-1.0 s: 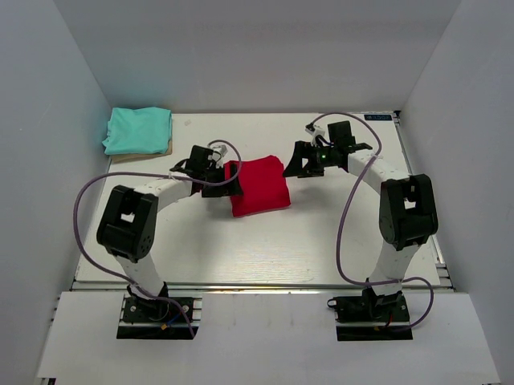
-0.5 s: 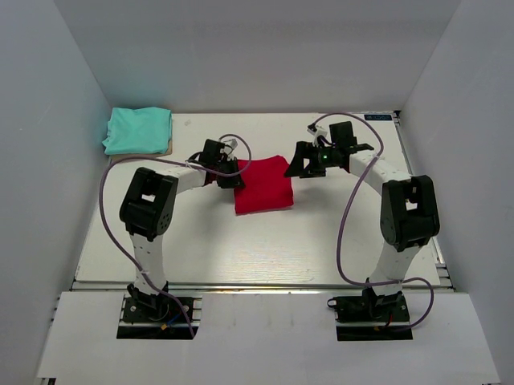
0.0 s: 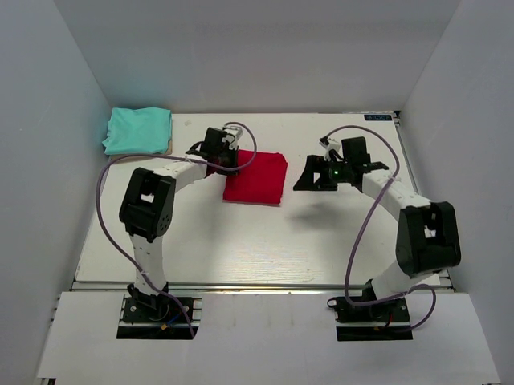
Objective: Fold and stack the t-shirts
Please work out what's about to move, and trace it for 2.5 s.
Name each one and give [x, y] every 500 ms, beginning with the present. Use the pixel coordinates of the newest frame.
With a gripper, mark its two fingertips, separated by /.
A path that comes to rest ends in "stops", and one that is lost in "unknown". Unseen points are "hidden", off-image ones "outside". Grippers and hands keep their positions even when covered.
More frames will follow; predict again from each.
folded red t-shirt: [255, 177] [215, 148] [177, 129] [155, 121] [141, 124] [139, 125]
robot's left gripper: [237, 171]/[237, 171] [203, 133]/[203, 133] [161, 111]/[161, 111] [134, 105]/[134, 105] [105, 109]/[129, 111] [106, 116]/[131, 113]
robot's right gripper: [294, 187]/[310, 188] [298, 187]/[315, 188] [296, 186]/[312, 189] [293, 178]/[309, 182] [293, 173]/[309, 177] [292, 173]/[308, 178]

